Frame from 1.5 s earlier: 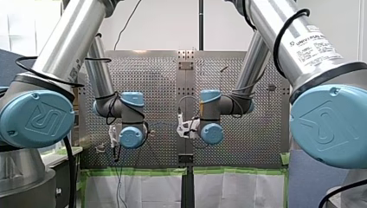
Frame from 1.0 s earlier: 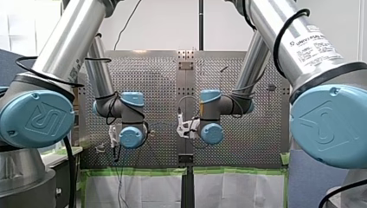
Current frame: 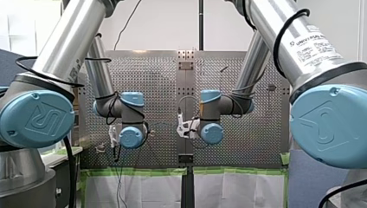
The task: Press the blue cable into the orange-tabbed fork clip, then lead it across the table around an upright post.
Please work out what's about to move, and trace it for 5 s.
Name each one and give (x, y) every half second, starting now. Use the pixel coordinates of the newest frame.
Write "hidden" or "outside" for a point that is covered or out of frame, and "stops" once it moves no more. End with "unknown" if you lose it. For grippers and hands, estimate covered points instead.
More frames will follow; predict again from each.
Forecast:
robot's right gripper: (197, 123) (197, 123) (197, 123) (197, 123) (197, 123) (197, 123) (196, 125) (197, 141) (197, 142) (197, 142) (201, 128)

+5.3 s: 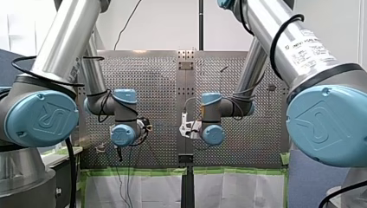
blue cable: (131, 155) (126, 155) (124, 155) (123, 157) (123, 159) (124, 160) (123, 160) (122, 159) stops
robot's left gripper: (146, 123) (142, 129) (136, 134) (127, 143) (126, 151) (128, 152) (128, 149) (128, 148) (128, 147) (129, 145) (131, 143)
robot's right gripper: (199, 126) (196, 129) (190, 138) (187, 149) (186, 146) (186, 145) (187, 144) (187, 142) (187, 141) (188, 141) (190, 140)

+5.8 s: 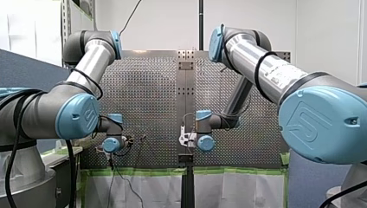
blue cable: (122, 155) (123, 156) (125, 157) (127, 157) (127, 155) (127, 155) (127, 155) (128, 155) (128, 156) (130, 155) (132, 154)
robot's left gripper: (131, 141) (129, 143) (131, 151) (132, 148) (133, 140) (132, 139) (134, 140) (135, 140) (137, 141) (146, 139) (156, 131)

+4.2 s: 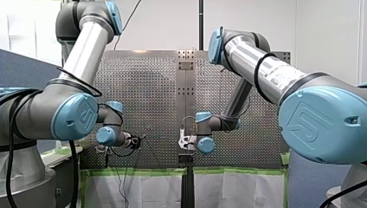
blue cable: (128, 156) (131, 154) (134, 153) (133, 154) (133, 153) (133, 154) (134, 154) (134, 154) (134, 154) (135, 152) (137, 149)
robot's left gripper: (140, 143) (150, 135) (159, 132) (154, 136) (155, 133) (154, 139) (153, 136) (153, 135) (153, 135) (162, 127) (164, 116)
robot's right gripper: (194, 140) (194, 140) (195, 141) (195, 141) (195, 141) (195, 141) (195, 141) (194, 141) (195, 141) (195, 132) (195, 120)

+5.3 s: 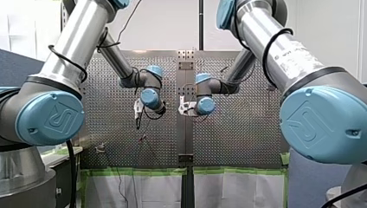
blue cable: (138, 147) (140, 142) (142, 138) (143, 134) (144, 132) (145, 131) (147, 130) (149, 129) (151, 128) stops
robot's left gripper: (163, 109) (165, 89) (167, 66) (170, 56) (177, 53) (186, 52) (194, 51) (205, 54) (211, 60) (215, 62) (215, 57)
robot's right gripper: (194, 111) (194, 92) (196, 70) (202, 51) (210, 41) (218, 45) (227, 47) (236, 49) (243, 50) (245, 56) (246, 56)

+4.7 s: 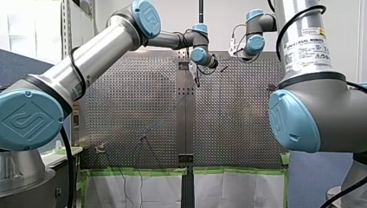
blue cable: (153, 128) (152, 128) (152, 129) (151, 130) (151, 130) (153, 128) (160, 123) (166, 117) (173, 112) (179, 107) (184, 103)
robot's left gripper: (216, 63) (214, 54) (214, 61) (215, 76) (213, 81) (212, 81) (210, 81) (208, 84) stops
robot's right gripper: (246, 55) (247, 58) (251, 59) (249, 66) (249, 75) (248, 88) (253, 107) (257, 120) (262, 131) (270, 138) (274, 146)

